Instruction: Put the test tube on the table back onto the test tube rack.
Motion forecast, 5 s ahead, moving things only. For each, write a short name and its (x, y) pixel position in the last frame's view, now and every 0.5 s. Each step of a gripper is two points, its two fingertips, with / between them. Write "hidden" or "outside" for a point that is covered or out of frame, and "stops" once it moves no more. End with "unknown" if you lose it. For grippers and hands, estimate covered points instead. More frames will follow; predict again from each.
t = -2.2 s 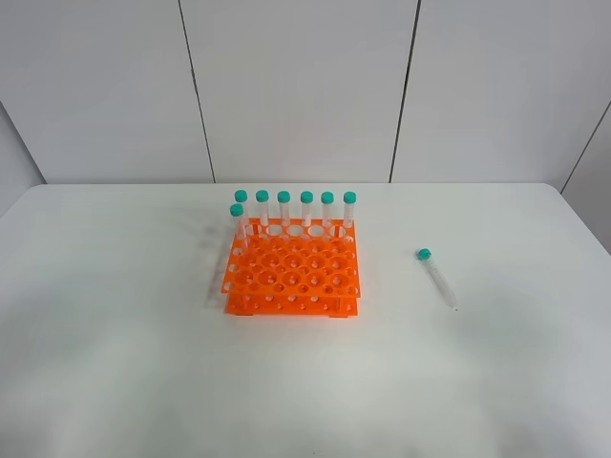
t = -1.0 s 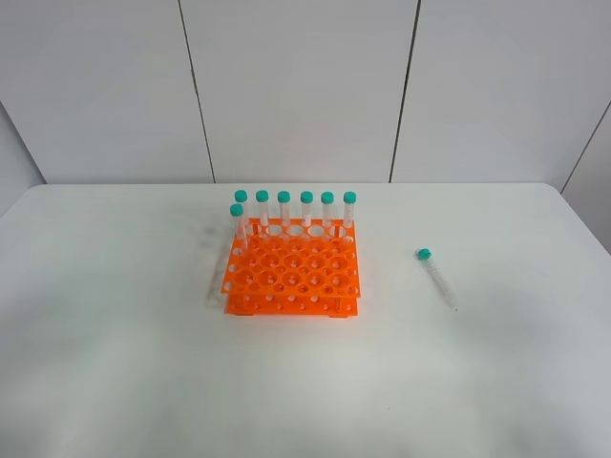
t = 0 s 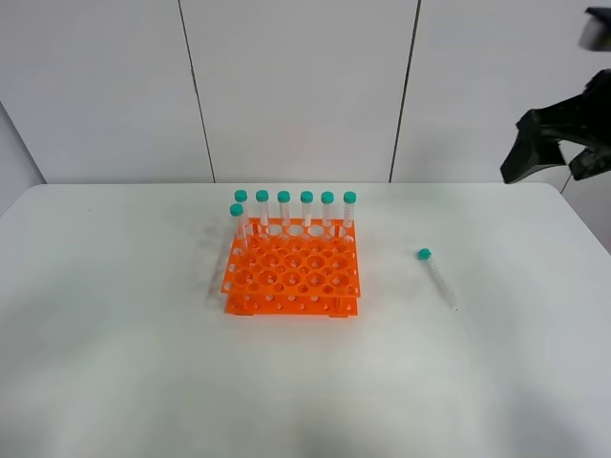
clear test tube with teal cap: (438, 278) (438, 278) (438, 278) (438, 278) (438, 278) (438, 278) (438, 278) (439, 278) (440, 278) (439, 258) (433, 162)
right gripper: (506, 182)/(576, 178) (452, 245)/(501, 235) (419, 265)/(462, 255) (427, 272)/(470, 267) (436, 280)/(478, 276) (435, 284)/(475, 280) (435, 287)/(472, 284) (437, 292)/(466, 289) (440, 296)/(459, 294) (440, 282)/(453, 281) (432, 192)/(445, 191)

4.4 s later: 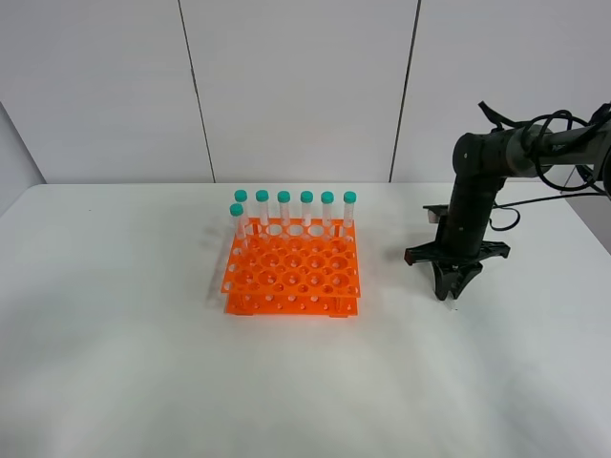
clear test tube with teal cap: (440, 278) (434, 181) (400, 111) (276, 126) (206, 152) (197, 191) (173, 222) (133, 243) (101, 260) (141, 287) (175, 296)
right gripper: (442, 300)/(454, 299) (434, 210)/(446, 209) (399, 145)/(411, 144) (278, 158)/(289, 160) (210, 181)/(221, 186) (200, 217)/(211, 223) (176, 246)/(189, 253) (139, 266)/(153, 274) (107, 288)/(123, 296) (145, 318)/(160, 326) (178, 330)/(192, 340)

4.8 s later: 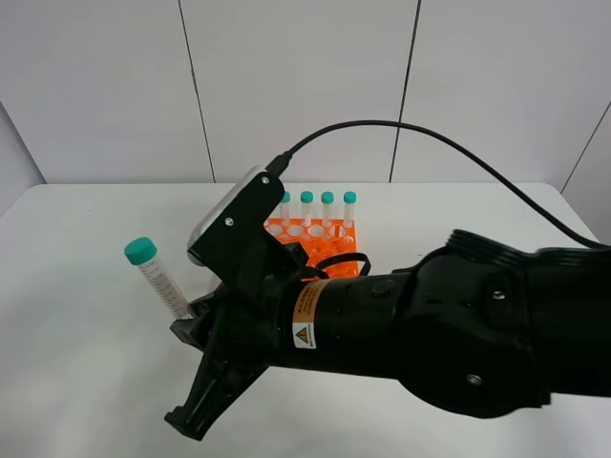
clear test tube with teal cap: (169, 293) (181, 299) (194, 306) (200, 309) stops
left gripper: outside outside outside outside (133, 233)/(175, 284) (191, 238)/(231, 278) (198, 247)/(228, 277) (206, 257)/(225, 277) (212, 265)/(222, 277) stops
right gripper: (172, 326)/(186, 337) (185, 334)/(199, 343) (197, 341)/(212, 349) (204, 345)/(220, 352) (204, 345)/(220, 352) (203, 347)/(221, 349) (196, 355)/(226, 332) (188, 363)/(231, 315) (196, 368)/(244, 302) (279, 353)/(302, 314) (359, 334)/(360, 317)

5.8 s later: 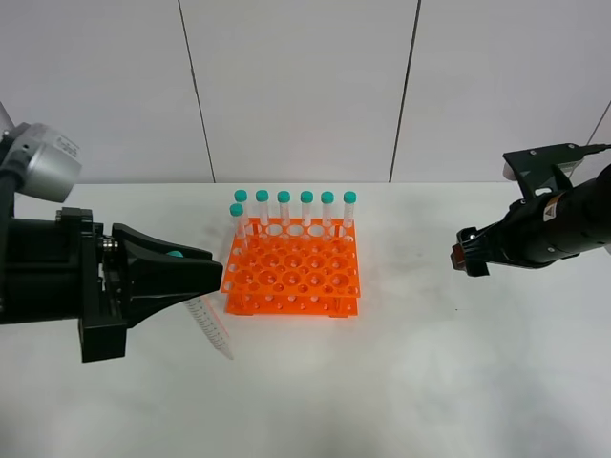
right gripper: (456, 262)/(453, 251) (487, 259)/(484, 241) (561, 291)/(609, 284) outside outside outside outside outside outside outside outside

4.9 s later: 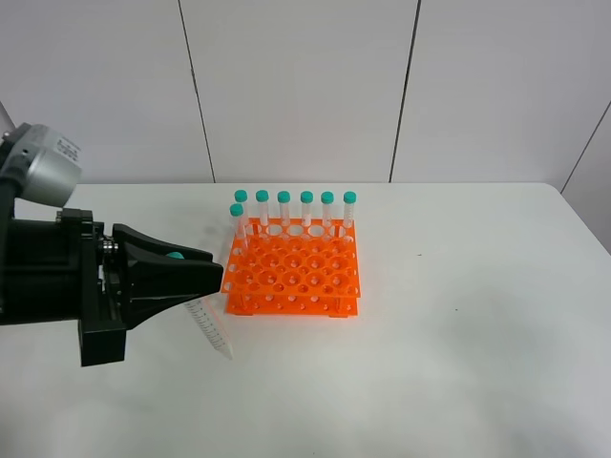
clear test tube with teal cap: (200, 307) (200, 307) (200, 307) (200, 307) (200, 307) (193, 297) (154, 237) (184, 213) (241, 217) (262, 207) (263, 197)
left gripper: (212, 265)/(222, 278) (212, 265)/(222, 278) (212, 265)/(222, 278) (212, 265)/(222, 278) (212, 265)/(222, 277) (204, 258)/(215, 269) (164, 205)/(179, 213) (200, 185)/(215, 196) (261, 194)/(274, 210) (285, 180)/(301, 193) (284, 172)/(297, 180)

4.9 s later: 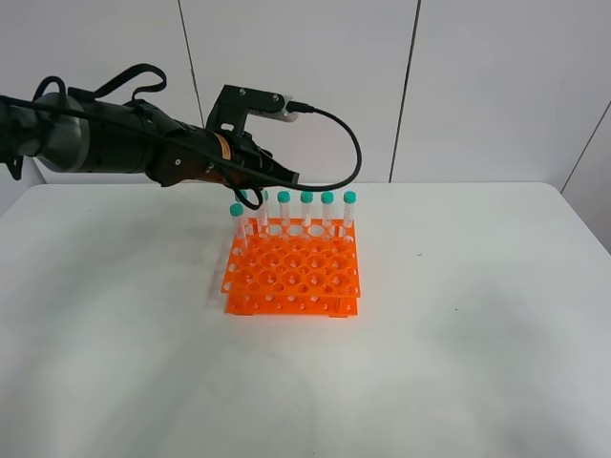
clear test tube with teal cap: (263, 196) (264, 202) (263, 208) (267, 206) (266, 207) (266, 208) (262, 212) stops
left gripper: (284, 172)/(297, 179) (285, 176)/(298, 184) (284, 184)/(296, 193) (288, 179)/(299, 186) (287, 181)/(298, 188) (286, 184)/(297, 191) (281, 189)/(292, 197) stops

